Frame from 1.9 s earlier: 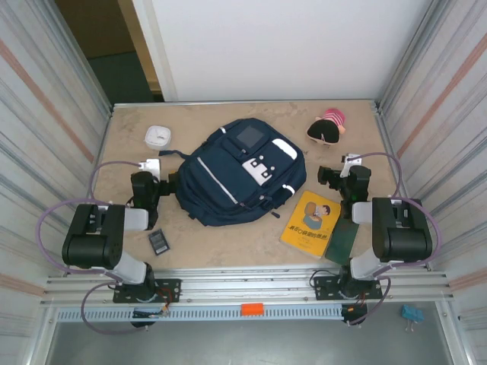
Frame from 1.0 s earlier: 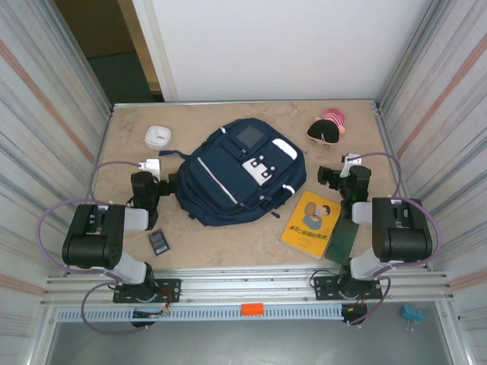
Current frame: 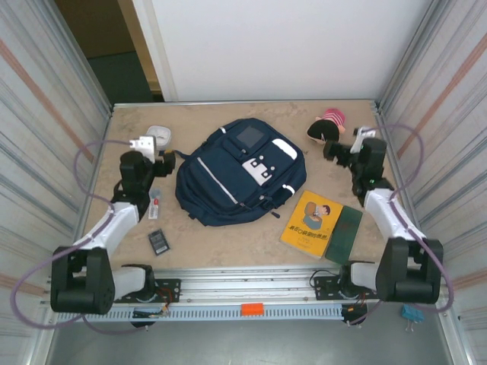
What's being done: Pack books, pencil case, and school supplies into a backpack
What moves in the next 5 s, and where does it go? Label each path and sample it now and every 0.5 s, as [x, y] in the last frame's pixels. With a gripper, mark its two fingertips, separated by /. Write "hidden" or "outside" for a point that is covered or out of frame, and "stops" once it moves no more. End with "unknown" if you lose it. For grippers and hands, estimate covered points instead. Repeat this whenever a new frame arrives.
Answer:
navy blue backpack: [240, 173] [240, 173] [238, 175] [231, 177] [231, 177] [231, 178] [231, 178] [231, 178] [227, 177] [221, 176] [215, 175]
robot's left gripper: [143, 150]/[168, 151] [182, 146]/[195, 146] [194, 172]/[203, 172] [198, 193]/[210, 193] [199, 171]/[214, 184] [231, 183]/[233, 203] [238, 185]/[238, 207] [239, 188]/[239, 210] [237, 191]/[237, 192] [212, 169]/[212, 170] [205, 163]/[205, 164]
robot's right gripper: [332, 142]/[358, 146] [288, 176]/[305, 185] [266, 188]/[280, 196] [265, 163]/[278, 171] [275, 154]/[295, 162] [289, 160]/[311, 167] [291, 163]/[313, 170] [290, 165]/[312, 171] [292, 166]/[312, 172] [276, 183]/[290, 183] [264, 187]/[273, 181]

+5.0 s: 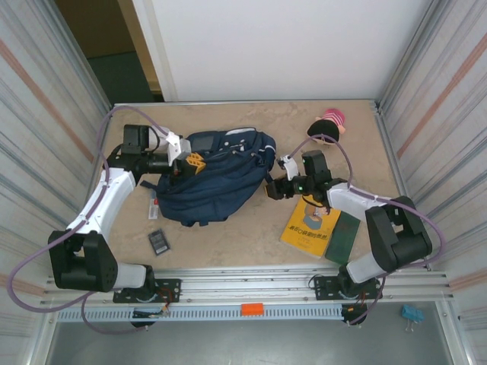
navy blue backpack: [215, 175] [217, 174] [220, 172] [222, 166] [223, 163] [222, 163] [221, 163] [222, 165] [223, 166] [217, 165] [213, 165]
robot's left gripper: [205, 163]/[205, 164] [205, 162]/[205, 163] [213, 156]/[214, 157] [227, 153]/[228, 154] [230, 152]/[230, 152] [229, 151]/[229, 151] [229, 153]/[229, 154] [232, 158]/[232, 159] [209, 140]/[221, 145] [202, 182]/[213, 181] [208, 192]/[220, 189]
robot's right gripper: [264, 187]/[273, 182] [266, 176]/[267, 176] [262, 183]/[263, 183] [254, 191]/[254, 190] [246, 194]/[247, 194] [250, 189]/[251, 189] [249, 184]/[260, 188] [249, 170]/[255, 177] [246, 168]/[246, 169] [234, 162]/[234, 163] [229, 158]/[230, 158]

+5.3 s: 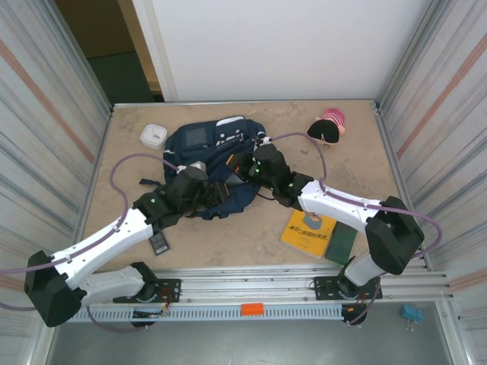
navy blue backpack: [214, 165] [214, 165] [215, 166] [216, 169] [219, 171] [222, 171] [223, 172] [225, 171] [230, 171] [235, 172] [241, 173]
robot's left gripper: [212, 194]/[224, 191] [216, 188]/[225, 185] [219, 189]/[219, 189] [215, 186]/[216, 186] [203, 193]/[203, 193] [196, 194]/[197, 194] [197, 201]/[205, 200] [202, 204]/[202, 204] [197, 199]/[197, 199] [207, 193]/[208, 193] [201, 189]/[201, 189]
robot's right gripper: [229, 159]/[229, 160] [229, 160]/[229, 160] [229, 163]/[230, 163] [229, 166]/[230, 167] [233, 167]/[233, 168] [233, 160]/[234, 160] [232, 158]/[233, 159] [232, 158]/[233, 158] [247, 141]/[248, 142] [237, 165]/[246, 174] [252, 141]/[253, 142]

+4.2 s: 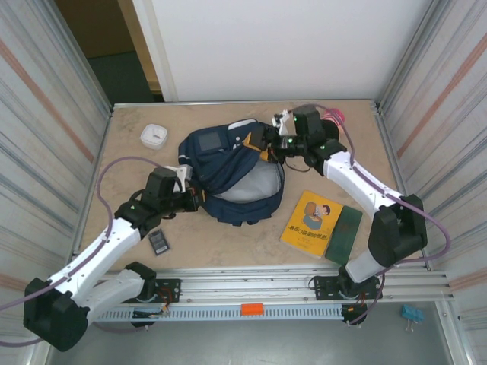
navy blue backpack: [232, 171] [237, 172] [243, 173] [244, 172] [236, 168] [230, 163] stops
robot's left gripper: [202, 194]/[203, 194] [208, 193]/[208, 193] [192, 182]/[193, 182] [182, 162]/[194, 160] [169, 159]/[186, 154] [173, 170]/[188, 165] [181, 175]/[195, 169] [201, 169]/[212, 164] [197, 187]/[209, 182] [186, 180]/[200, 174] [222, 181]/[235, 178]
robot's right gripper: [245, 142]/[251, 149] [243, 170]/[244, 172] [252, 127]/[253, 128] [251, 127]/[251, 128] [235, 137]/[236, 138] [228, 161]/[236, 170] [233, 181]/[244, 192] [249, 162]/[258, 172] [250, 170]/[257, 177] [248, 168]/[255, 175] [291, 181]/[299, 189]

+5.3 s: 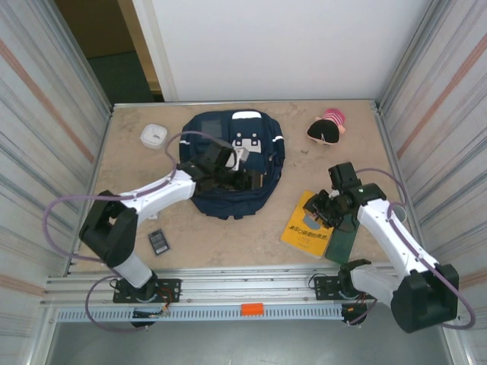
yellow picture book: [311, 224] [308, 219] [306, 215] [305, 213] [304, 212] [304, 211] [304, 211] [302, 210] [296, 208] [289, 206] [283, 203]
robot's left gripper: [249, 184]/[261, 183] [272, 201]/[283, 201] [274, 201]/[284, 201] [276, 204]/[286, 203] [278, 207]/[288, 207] [280, 205]/[289, 204] [282, 204]/[291, 201] [281, 204]/[289, 201] [275, 203]/[283, 200] [270, 197]/[279, 193] [259, 199]/[269, 197]
robot's right gripper: [307, 209]/[316, 218] [314, 232]/[322, 242] [304, 216]/[313, 226] [312, 228]/[319, 236] [311, 229]/[313, 231] [311, 229]/[313, 231] [311, 229]/[313, 231] [309, 228]/[310, 230] [303, 226]/[305, 228] [290, 221]/[291, 223] [288, 221]/[289, 222]

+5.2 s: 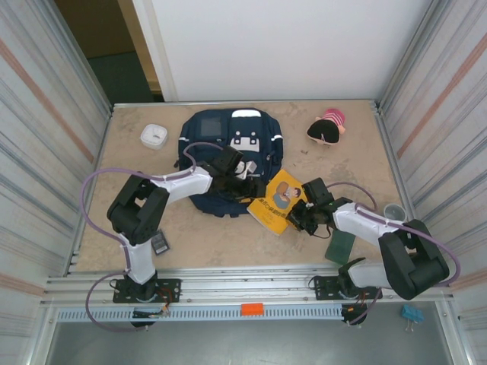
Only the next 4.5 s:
yellow picture book: [280, 202] [279, 202] [281, 202] [287, 203] [290, 205] [288, 207] [284, 202] [271, 171] [259, 141] [249, 136]
robot's left gripper: [255, 199]/[266, 197] [252, 202]/[264, 203] [260, 199]/[270, 197] [271, 202]/[279, 200] [268, 203]/[277, 202] [258, 214]/[269, 214] [260, 217]/[271, 218] [268, 209]/[271, 210] [251, 164]/[253, 163] [248, 159]/[249, 157]
robot's right gripper: [288, 220]/[289, 222] [286, 219]/[287, 221] [288, 220]/[289, 221] [289, 221]/[290, 222] [289, 218]/[295, 227] [297, 223]/[299, 225] [297, 224]/[298, 225] [299, 211]/[303, 216] [311, 167]/[322, 178] [275, 162]/[282, 180]

